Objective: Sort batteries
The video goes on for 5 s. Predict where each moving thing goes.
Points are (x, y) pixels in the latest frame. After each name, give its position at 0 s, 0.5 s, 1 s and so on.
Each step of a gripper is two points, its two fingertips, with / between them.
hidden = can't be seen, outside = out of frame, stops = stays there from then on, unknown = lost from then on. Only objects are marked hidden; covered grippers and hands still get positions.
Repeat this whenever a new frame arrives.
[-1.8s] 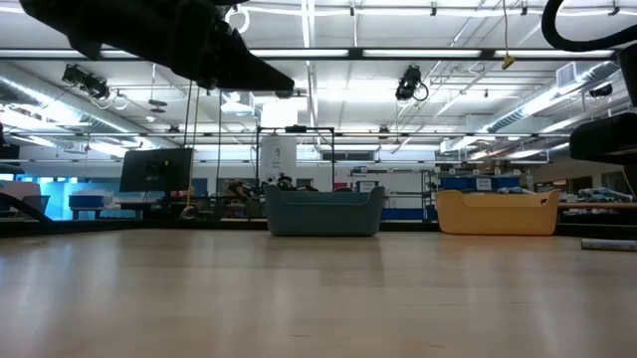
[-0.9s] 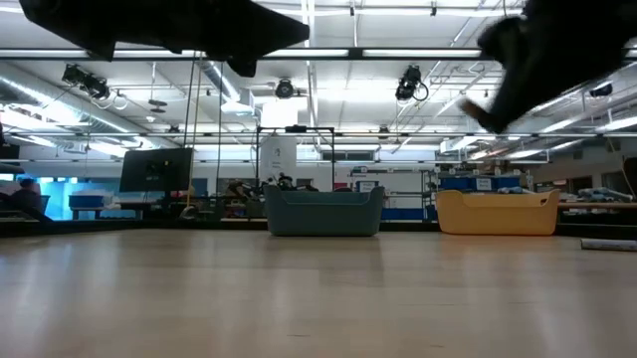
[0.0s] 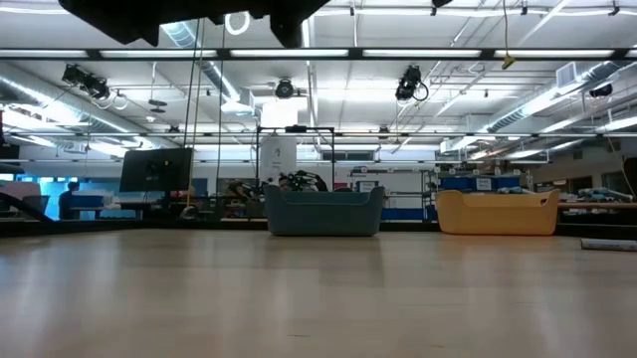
robot's right gripper: outside outside outside outside (416, 14)/(416, 15) (404, 60)/(404, 60) (403, 64)/(403, 64) (403, 65)/(403, 65) (406, 68)/(406, 68) stops

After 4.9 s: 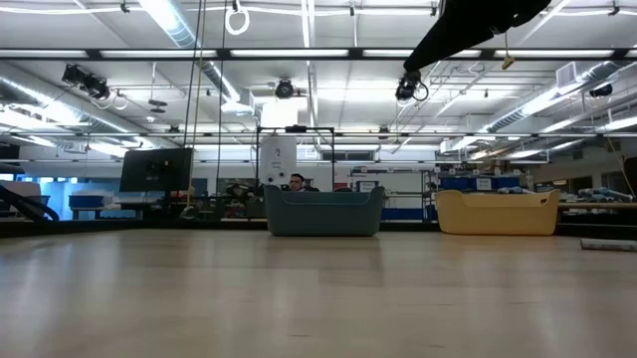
cylindrical battery: (610, 245) (610, 245) (610, 245) (610, 245) (610, 245) (609, 245) (608, 245) (598, 238) (551, 202) (502, 172) (500, 191)
robot's left gripper: outside outside outside outside (127, 21)/(126, 20) (136, 27)/(135, 26) (136, 28)/(135, 27) (142, 21)/(141, 21) (159, 31)/(158, 31) (219, 56)/(219, 55) (234, 62)/(233, 62)
robot's right gripper: (409, 71)/(409, 71) (410, 69)/(409, 69) (463, 75)/(461, 78) (593, 176)/(584, 175) outside/(626, 237) (611, 246)/(601, 243) (615, 249)/(607, 247) (609, 249)/(605, 249) (559, 210)/(558, 211) (493, 162)/(495, 162) (492, 201)/(495, 201)

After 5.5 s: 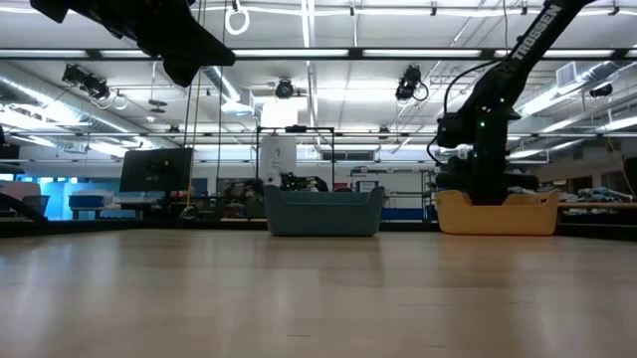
robot's left gripper: (235, 60)/(234, 60) (243, 47)/(243, 47) (272, 37)/(272, 37) (275, 32)/(275, 32) (245, 49)/(245, 49) (198, 73)/(198, 72) (172, 96)/(172, 96) (171, 97)/(171, 97) (172, 97)/(172, 97) (174, 95)/(174, 95) (175, 103)/(175, 103)
robot's right gripper: (482, 225)/(485, 225) (479, 221)/(488, 221) (453, 168)/(453, 168) (444, 141)/(444, 142) (461, 124)/(461, 124) (479, 116)/(478, 116) (505, 123)/(505, 123) (510, 101)/(509, 101) (487, 110)/(487, 110) (486, 115)/(486, 115) (481, 136)/(481, 136)

